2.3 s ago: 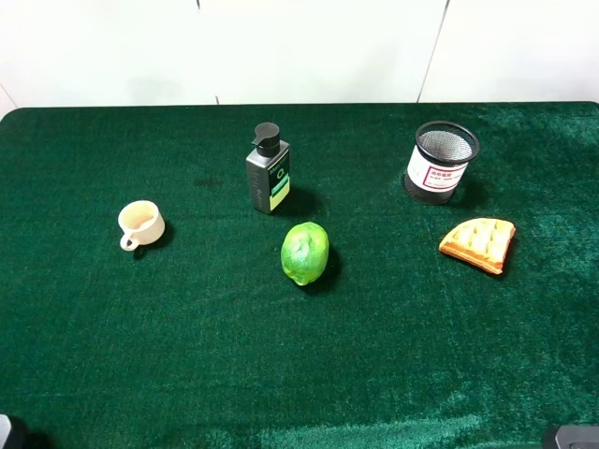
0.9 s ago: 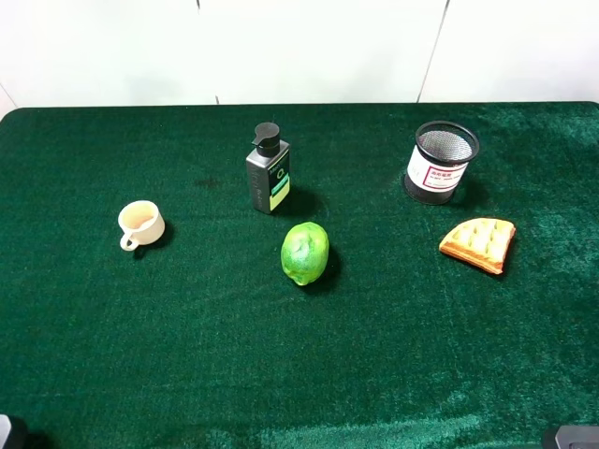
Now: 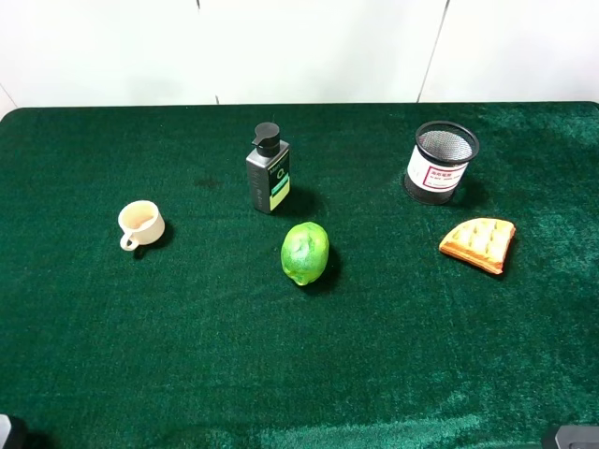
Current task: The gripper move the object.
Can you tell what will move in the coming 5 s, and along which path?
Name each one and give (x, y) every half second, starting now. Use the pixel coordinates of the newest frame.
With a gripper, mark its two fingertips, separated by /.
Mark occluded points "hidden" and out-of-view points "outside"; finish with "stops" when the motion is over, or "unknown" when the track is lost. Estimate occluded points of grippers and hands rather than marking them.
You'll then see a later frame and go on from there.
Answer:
black robot gripper: outside (478, 39)/(471, 15) (383, 12)/(386, 4) (300, 29)/(345, 28) (232, 64)/(328, 65) (213, 73)/(308, 98) (227, 91)/(313, 116) (227, 113)/(306, 135) (229, 137)/(301, 157) (230, 154)/(298, 173) (232, 171)/(299, 189)

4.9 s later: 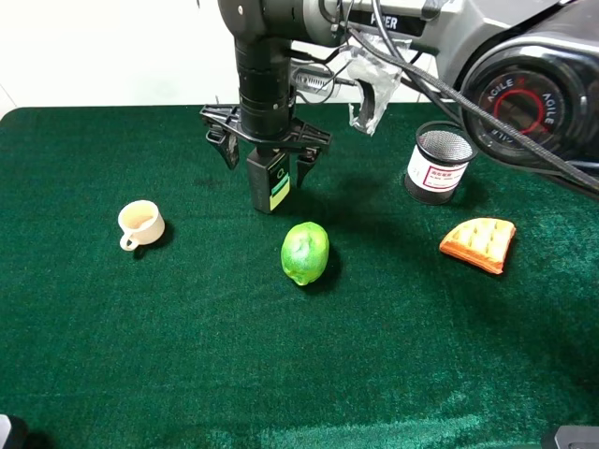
dark gray pump bottle: (269, 170) (269, 171) (269, 171) (268, 169) (258, 127) (289, 88) (328, 49) (426, 26) (518, 39) (567, 81) (575, 115)
black robot gripper: (232, 169)/(299, 187) (240, 175)/(290, 188) (251, 178)/(280, 185) (250, 176)/(279, 184) (239, 137)/(270, 146) (269, 97)/(303, 107) (307, 57)/(344, 66) (403, 35)/(441, 43) (494, 48)/(534, 55) (544, 90)/(581, 96) (555, 123)/(589, 126)

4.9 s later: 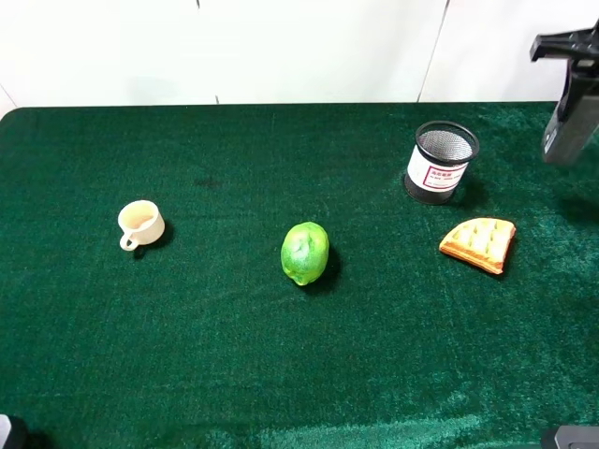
dark gray pump bottle: (580, 111) (551, 132) (531, 150) (523, 158) (524, 159) stops
black robot gripper: (560, 120)/(594, 123) (531, 140)/(564, 143) (513, 157)/(544, 162) (506, 166)/(537, 169) (505, 166)/(540, 170) (496, 164)/(569, 170) (518, 139)/(590, 145) (558, 96)/(597, 104) (583, 57)/(597, 65) outside outside

